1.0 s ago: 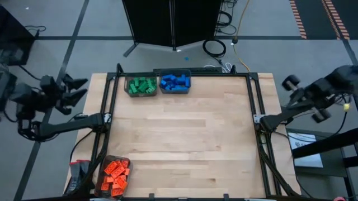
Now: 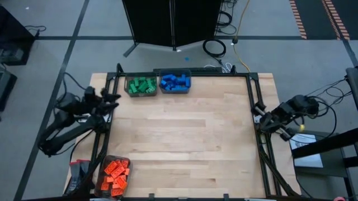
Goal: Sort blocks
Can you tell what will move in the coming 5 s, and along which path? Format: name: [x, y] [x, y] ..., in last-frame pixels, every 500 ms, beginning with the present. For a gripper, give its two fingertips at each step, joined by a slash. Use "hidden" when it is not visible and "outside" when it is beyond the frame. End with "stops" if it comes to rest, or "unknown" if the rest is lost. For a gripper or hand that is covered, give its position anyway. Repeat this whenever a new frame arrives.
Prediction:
robot's left gripper: [121, 95]/[119, 102] [136, 100]/[134, 108] [139, 111]/[137, 120] [141, 117]/[139, 126] [141, 119]/[139, 128] stops
robot's right gripper: [263, 129]/[263, 129] [261, 131]/[260, 130] [250, 136]/[250, 136] [240, 136]/[240, 135] [232, 140]/[232, 140] [230, 136]/[229, 136] stops

